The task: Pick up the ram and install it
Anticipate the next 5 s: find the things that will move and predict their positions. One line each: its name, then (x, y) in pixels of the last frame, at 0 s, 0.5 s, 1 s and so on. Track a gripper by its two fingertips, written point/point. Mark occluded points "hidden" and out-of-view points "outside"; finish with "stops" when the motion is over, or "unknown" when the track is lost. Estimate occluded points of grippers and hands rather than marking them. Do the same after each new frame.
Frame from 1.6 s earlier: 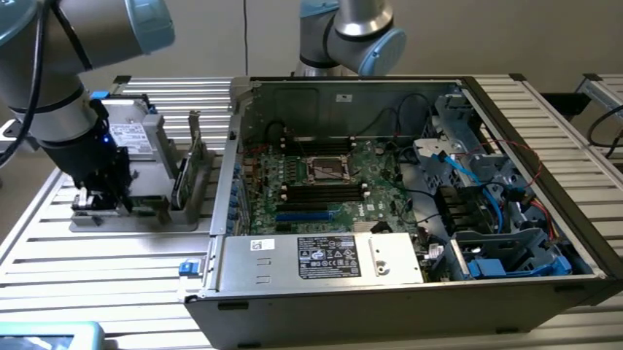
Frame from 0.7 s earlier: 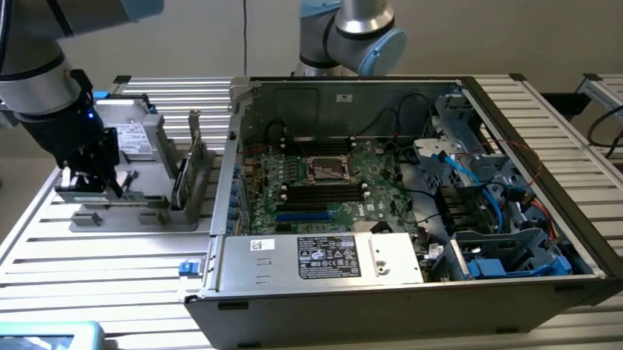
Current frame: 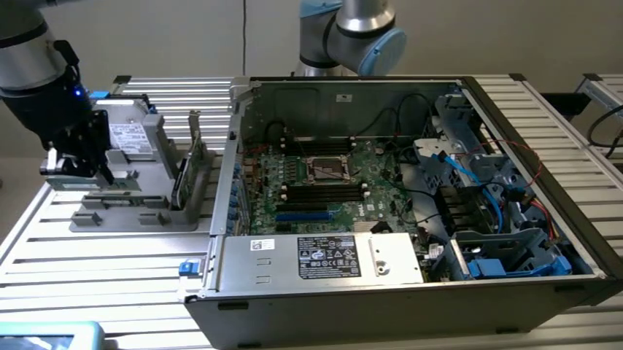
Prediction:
green RAM stick: (93, 183) (86, 173) (81, 163) (79, 151) (78, 140) (79, 130) (85, 123) (92, 118) (101, 114) (111, 112) (121, 110)
gripper: (106, 183)/(105, 184) (100, 172)/(99, 174) (94, 161)/(93, 163) (92, 150)/(91, 151) (93, 138)/(92, 140) (96, 127)/(95, 128) (103, 121)/(103, 122) (111, 116)/(111, 117) (120, 111)/(119, 112) (130, 109)/(129, 110) (141, 108)/(141, 109)

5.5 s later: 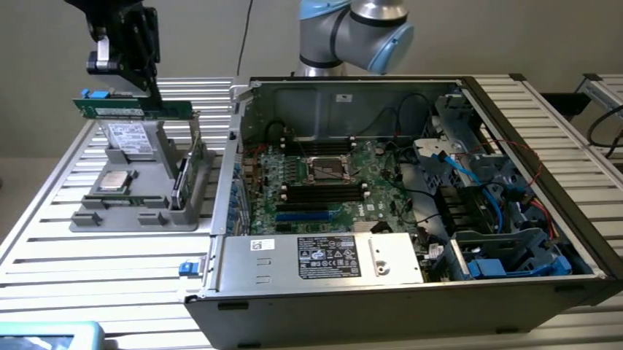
green RAM stick: (133, 109) (149, 109) (166, 109) (183, 109) (201, 108) (219, 108) (237, 108) (255, 109) (273, 110) (291, 110) (309, 111)
gripper: (154, 107)/(154, 109) (170, 107)/(169, 109) (186, 108)/(186, 109) (203, 107)/(203, 109) (221, 107)/(221, 108) (239, 107)/(239, 108) (257, 107)/(257, 108) (274, 107)/(274, 109) (293, 108)/(293, 109) (310, 108)/(310, 110) (326, 108)/(327, 109)

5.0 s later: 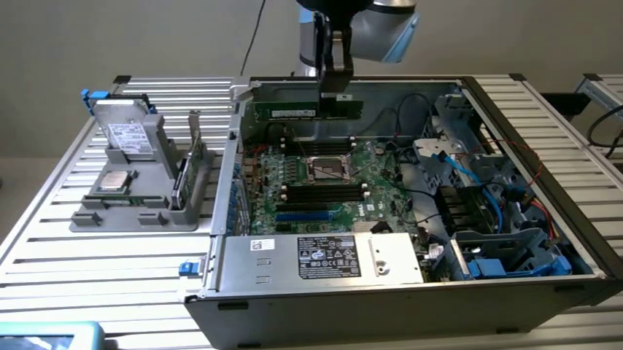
green RAM stick: (309, 111) (318, 109) (325, 106) (327, 101) (326, 101) (326, 101) (326, 102) (325, 107) (325, 112) (324, 116) (324, 119)
gripper: (326, 108)/(327, 109) (338, 106)/(338, 107) (342, 103)/(343, 104) (344, 99)/(344, 100) (343, 98)/(343, 99) (342, 98)/(342, 99) (341, 99)/(341, 100) (340, 104)/(341, 105) (340, 110)/(340, 111) (339, 113)/(339, 114) (339, 116)/(339, 117)

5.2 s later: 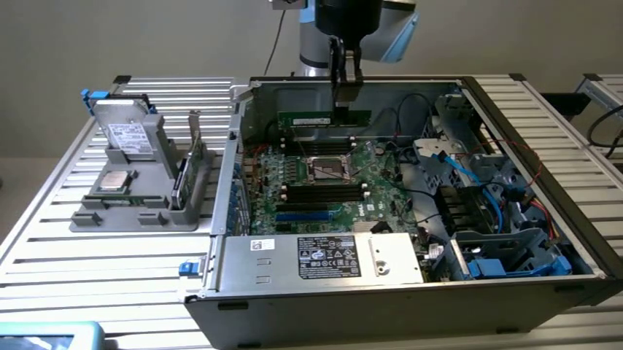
green RAM stick: (324, 120) (324, 122) (325, 125) (326, 128) (326, 131) (327, 134) (327, 137) (327, 138) (328, 142) (328, 146) (329, 150)
gripper: (339, 117)/(339, 118) (338, 119)/(338, 120) (339, 122)/(339, 123) (339, 125)/(339, 126) (340, 129)/(340, 130) (341, 132)/(341, 133) (341, 134)/(341, 135) (341, 135)/(341, 136) (341, 139)/(341, 140) (342, 144)/(342, 145) (342, 148)/(342, 149)

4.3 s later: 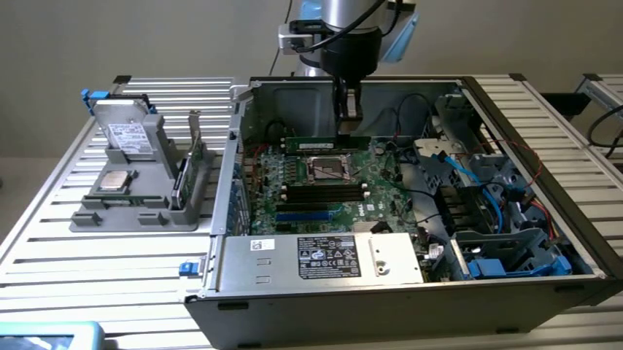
green RAM stick: (328, 145) (328, 148) (329, 152) (329, 155) (329, 158) (329, 162) (329, 165) (329, 168) (328, 172) stops
gripper: (341, 142)/(341, 143) (342, 146)/(342, 147) (342, 150)/(342, 151) (342, 152)/(342, 153) (342, 155)/(342, 156) (342, 159)/(342, 160) (342, 163)/(342, 164) (341, 166)/(341, 167) (341, 169)/(341, 170) stops

